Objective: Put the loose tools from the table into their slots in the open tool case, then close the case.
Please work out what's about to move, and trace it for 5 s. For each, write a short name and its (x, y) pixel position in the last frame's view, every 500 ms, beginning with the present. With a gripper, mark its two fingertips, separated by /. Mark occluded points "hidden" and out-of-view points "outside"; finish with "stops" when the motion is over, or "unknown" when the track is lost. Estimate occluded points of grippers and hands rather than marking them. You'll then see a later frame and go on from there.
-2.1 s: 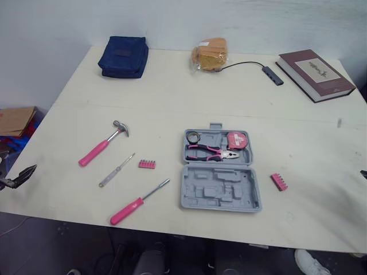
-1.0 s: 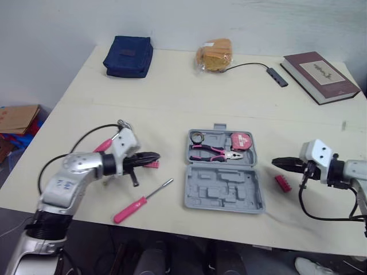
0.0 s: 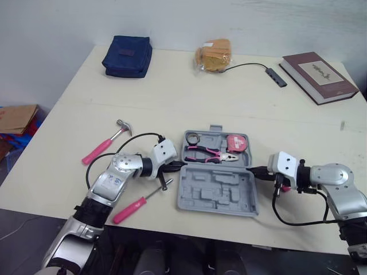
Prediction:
grey tool case: (217, 173) (216, 181) (218, 182) (217, 181) (213, 180) (213, 180) (218, 180) stops
clear tester screwdriver: hidden (121, 170) (121, 169) (120, 170) (116, 172) (116, 171) (122, 168) (145, 171) (174, 175) (202, 179) (209, 179)
left gripper: (187, 163)/(186, 166) (186, 170)/(185, 172) (113, 152)/(123, 166) (45, 149)/(66, 166) (33, 157)/(56, 170) (81, 156)/(94, 170) (107, 168)/(113, 174) (134, 172)/(137, 177) (160, 175)/(163, 179) (187, 177)/(188, 182) (197, 177)/(198, 181)
right gripper: (246, 168)/(248, 170) (245, 177)/(247, 179) (319, 166)/(304, 181) (362, 159)/(338, 183) outside (315, 156)/(296, 181) (265, 157)/(256, 191) (260, 161)/(253, 195) (267, 165)/(259, 198) (273, 169)/(265, 202) (275, 176)/(266, 208)

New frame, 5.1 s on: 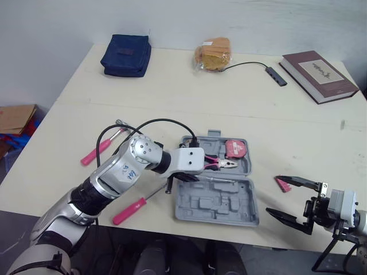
left gripper: (198, 176)/(200, 180) (196, 178)/(197, 182) (201, 176)/(200, 186) (211, 169)/(207, 182) (212, 172)/(210, 176) (211, 178)/(208, 182) (211, 178)/(209, 181) (212, 178)/(211, 181) (168, 164)/(173, 175) (92, 140)/(108, 163) (26, 165)/(47, 177)
right gripper: (275, 177)/(265, 209) (275, 174)/(265, 206) (274, 174)/(264, 205) (272, 173)/(262, 205) (270, 171)/(259, 202) (271, 171)/(259, 202) (271, 172)/(259, 203) (271, 172)/(259, 202) (307, 170)/(294, 198) (366, 166)/(352, 191) outside

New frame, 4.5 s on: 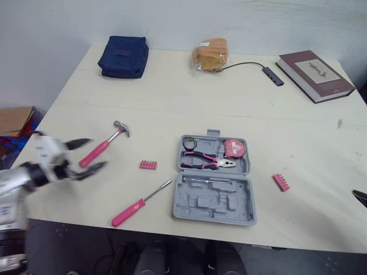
pink-handled hammer: (104, 144) (102, 146) (99, 147) (101, 146) (102, 145) (101, 146) (134, 151) (168, 156) (203, 177) (215, 192) (214, 192)
pink bit holder: (282, 183) (279, 181) (275, 179) (278, 180) (279, 182) (278, 180) (280, 182) (282, 183) stops
left gripper: (92, 140)/(108, 163) (26, 165)/(47, 177) (17, 159)/(41, 171) (55, 144)/(76, 157) (82, 141)/(97, 152) (95, 142)/(106, 150) (129, 147)/(136, 156) (163, 152)/(166, 163) (198, 172)/(200, 183) (210, 186)/(212, 197) (213, 184)/(213, 202)
right gripper: (366, 166)/(352, 191) outside (366, 169)/(340, 189) (318, 153)/(297, 179) (271, 146)/(256, 178) (245, 152)/(236, 188) (264, 158)/(254, 193) (283, 164)/(272, 198) (286, 171)/(276, 205) (284, 173)/(274, 207) (284, 171)/(273, 205)

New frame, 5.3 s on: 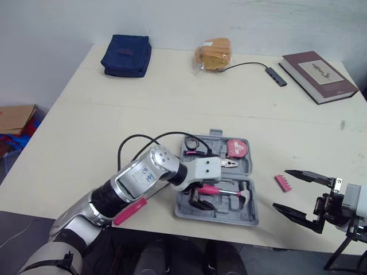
grey tool case: (217, 180) (217, 180) (217, 180) (217, 180) (218, 180) (218, 181) (215, 182) (214, 182) (214, 182) (211, 180) (209, 179)
clear tester screwdriver: (208, 181) (208, 181) (208, 181) (209, 181) (209, 181) (209, 182) (207, 183) (206, 182) (206, 182) (202, 182) (201, 181)
pink bit holder: (283, 183) (283, 183) (283, 184) (284, 184) (284, 184) (283, 185) (281, 185) (280, 185) (281, 184) (277, 182) (275, 180)
left gripper: (218, 179)/(215, 209) (236, 166)/(232, 186) (230, 174)/(226, 188) (223, 182)/(221, 191) (218, 189)/(217, 193) (219, 190)/(217, 194) (217, 191)/(215, 195) (174, 162)/(174, 170) (70, 152)/(88, 166) (23, 158)/(49, 171) (64, 153)/(81, 172)
right gripper: (284, 171)/(272, 205) (283, 171)/(272, 204) (282, 171)/(271, 203) (281, 170)/(269, 203) (281, 170)/(268, 202) (282, 172)/(269, 203) (285, 174)/(272, 205) (309, 173)/(294, 203) (357, 179)/(344, 206) outside (340, 179)/(325, 204)

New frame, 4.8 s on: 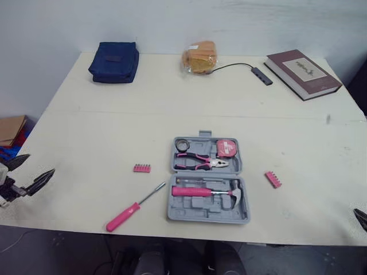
pink bit holder: (142, 168) (144, 167) (144, 167) (143, 167) (142, 168) (159, 180) (172, 193) (180, 201) (185, 201) stops
left gripper: (30, 155)/(55, 169) (114, 151)/(120, 176) (130, 154)/(132, 178) (145, 158)/(144, 180) (144, 164)/(144, 172) (161, 175)/(160, 185) (174, 188)/(173, 198) (180, 198)/(180, 206) (186, 198)/(186, 206) (185, 190)/(185, 206) (189, 189)/(187, 203)
right gripper: (366, 186)/(354, 210) (299, 168)/(283, 195) (290, 170)/(276, 199) (280, 173)/(268, 203) (284, 173)/(272, 204) (278, 175)/(267, 208) (271, 176)/(262, 210) (268, 177)/(259, 210) stops

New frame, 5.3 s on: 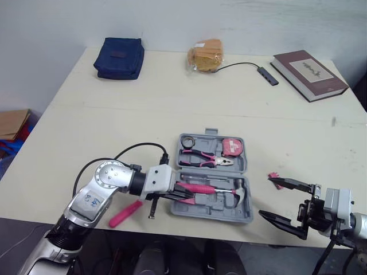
grey tool case: (212, 178) (210, 178) (212, 179) (212, 180) (210, 179) (207, 178) (205, 178) (204, 178) stops
clear tester screwdriver: (204, 178) (202, 178) (203, 179) (204, 180) (202, 180) (200, 180) (197, 179) stops
pink-handled hammer: (210, 190) (209, 190) (210, 191) (211, 192) (208, 192) (206, 191) (204, 191) stops
pink bit holder: (186, 199) (185, 199) (186, 200) (186, 201) (184, 201) (182, 201) (180, 201) stops
pink bit holder: (277, 180) (275, 179) (277, 182) (277, 183) (275, 181) (272, 180) (270, 178) (269, 178) (269, 178) (263, 175) (256, 172)
left gripper: (194, 195)/(190, 198) (189, 195)/(186, 199) (190, 196)/(187, 200) (177, 182)/(176, 190) (149, 159)/(153, 174) (134, 156)/(142, 175) (120, 153)/(131, 177) (131, 159)/(139, 188) (159, 171)/(160, 206) (169, 178)/(167, 215) (174, 183)/(170, 221)
right gripper: (268, 179)/(258, 211) (268, 179)/(258, 211) (268, 176)/(258, 208) (287, 173)/(272, 202) (317, 171)/(295, 193) (323, 172)/(298, 190) (329, 173)/(301, 186) (315, 173)/(289, 184) (288, 173)/(267, 184) (273, 171)/(260, 182) (260, 170)/(256, 179)

